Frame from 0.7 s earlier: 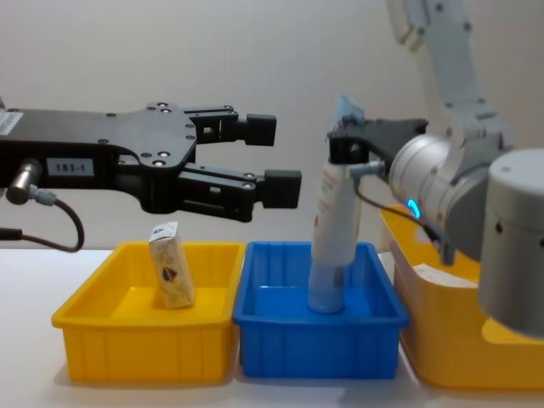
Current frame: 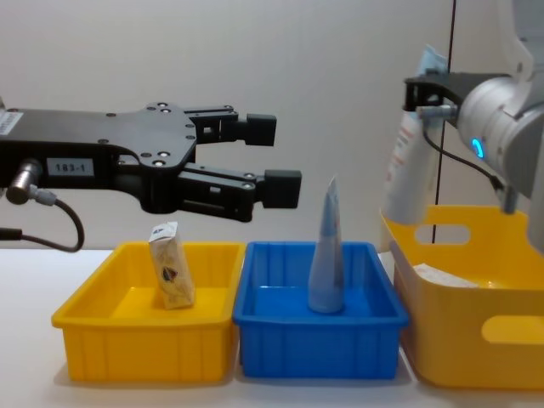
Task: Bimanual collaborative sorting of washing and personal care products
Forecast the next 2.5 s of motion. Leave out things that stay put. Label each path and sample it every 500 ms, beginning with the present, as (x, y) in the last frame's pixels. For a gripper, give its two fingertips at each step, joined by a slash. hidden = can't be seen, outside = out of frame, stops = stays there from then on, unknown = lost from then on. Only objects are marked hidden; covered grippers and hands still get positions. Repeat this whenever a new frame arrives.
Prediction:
white and blue tube with red text: (416, 142) (490, 208) (535, 317) (540, 331) stops
right gripper: (421, 88)/(434, 84) (486, 132)/(501, 129) (514, 161)/(534, 159) (500, 155)/(541, 153) (465, 141)/(528, 139) (430, 127)/(514, 124)

